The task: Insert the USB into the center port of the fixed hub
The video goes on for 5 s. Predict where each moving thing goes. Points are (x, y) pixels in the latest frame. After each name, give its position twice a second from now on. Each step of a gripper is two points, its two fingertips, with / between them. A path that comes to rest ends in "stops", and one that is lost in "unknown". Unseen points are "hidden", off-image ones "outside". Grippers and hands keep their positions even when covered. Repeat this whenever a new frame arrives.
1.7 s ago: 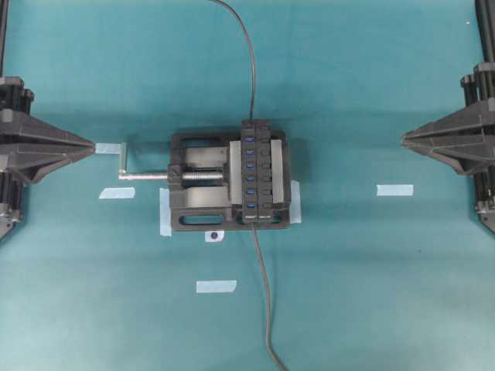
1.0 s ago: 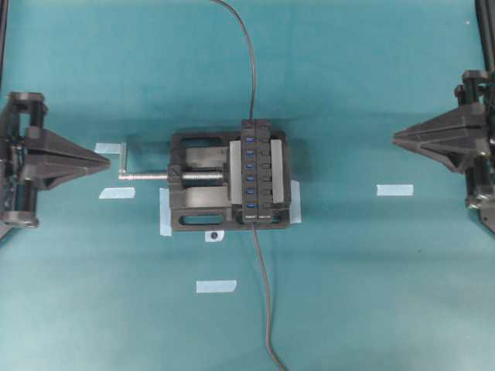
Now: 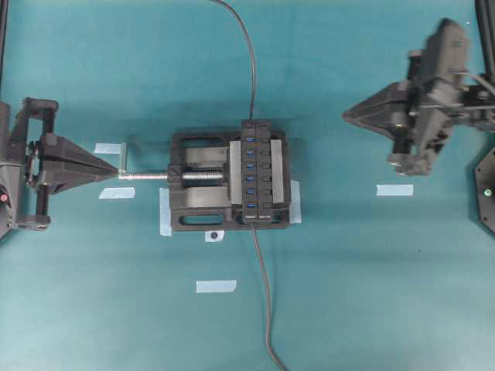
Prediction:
robot's left gripper: (120, 173)/(120, 175) (130, 179)/(129, 181) stops
robot's right gripper: (353, 117)/(353, 116) (322, 114)/(323, 113) (303, 117)/(303, 116) (280, 115)/(280, 114) (271, 116)/(271, 115) (270, 119)/(270, 115) (261, 138)/(267, 96) (251, 136)/(257, 95) (249, 135)/(254, 98) (250, 130)/(252, 115) (250, 125)/(251, 121)

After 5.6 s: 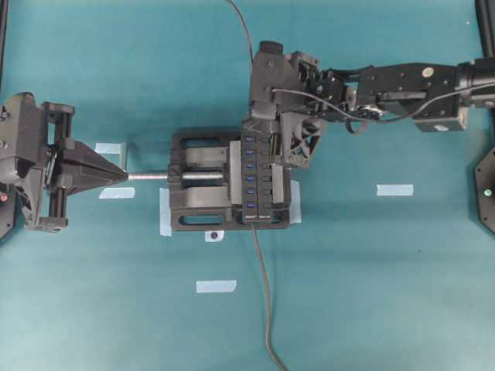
black USB plug with cable: (249, 122) (248, 125) (247, 130) (248, 139) (248, 147) (249, 157) stops
robot's right gripper: (251, 122)/(252, 117) (249, 123)/(249, 119) (247, 129)/(248, 124) (249, 137)/(249, 133) (248, 149)/(248, 145) (248, 156)/(248, 151) (251, 162)/(251, 158) (251, 163)/(251, 159) (257, 165)/(257, 161) (259, 159)/(260, 155) (259, 159)/(260, 156)

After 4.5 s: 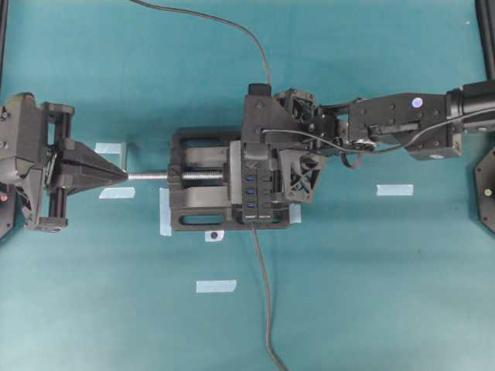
robot's right gripper: (259, 159)/(260, 155) (259, 159)/(260, 156) (256, 160)/(256, 156) (257, 161)/(258, 157) (259, 163)/(259, 159) (259, 164)/(259, 160) (258, 167)/(259, 157) (259, 181)/(261, 141) (258, 180)/(260, 141) (257, 175)/(260, 134) (272, 173)/(274, 131)

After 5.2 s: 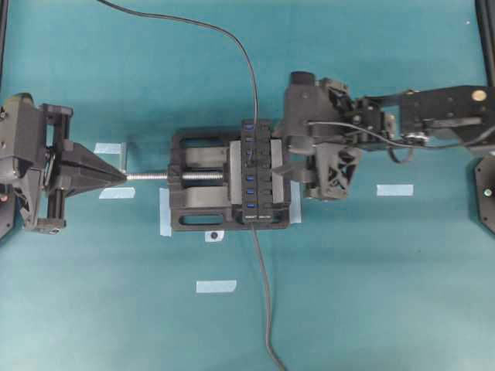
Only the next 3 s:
robot's right gripper: (278, 173)/(280, 130) (290, 173)/(292, 129) (301, 172)/(302, 127) (308, 173)/(309, 128) stops

